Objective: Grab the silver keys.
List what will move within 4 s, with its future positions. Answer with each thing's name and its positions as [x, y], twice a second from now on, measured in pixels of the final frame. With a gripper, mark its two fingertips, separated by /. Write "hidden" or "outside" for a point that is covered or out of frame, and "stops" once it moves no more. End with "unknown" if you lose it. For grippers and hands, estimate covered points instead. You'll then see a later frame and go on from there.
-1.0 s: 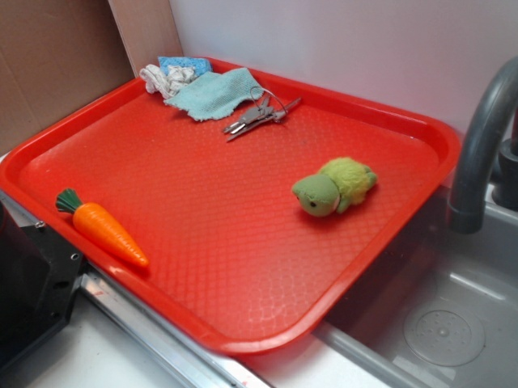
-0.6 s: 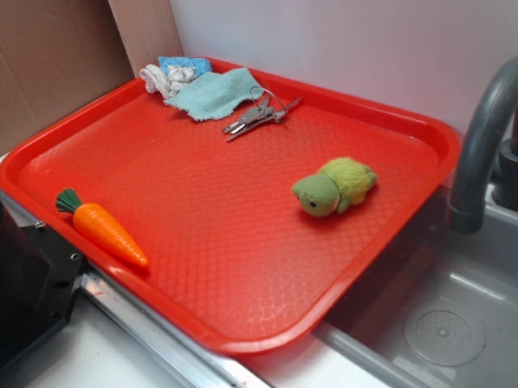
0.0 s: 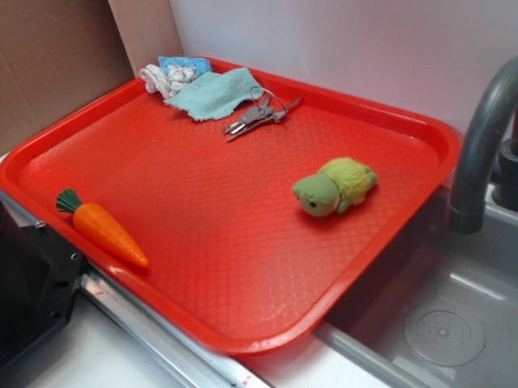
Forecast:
silver keys on a ring: [261, 116] [261, 116] [261, 116] [261, 116] [261, 116] [261, 116] [261, 116] [259, 115] [249, 114]
robot's right gripper: outside [121, 9]/outside [129, 24]/outside [183, 61]/[236, 38] [236, 87]/[288, 63] [260, 104]/[316, 83] [252, 122]/[307, 106] [262, 126]/[291, 119] [240, 94]/[255, 94]

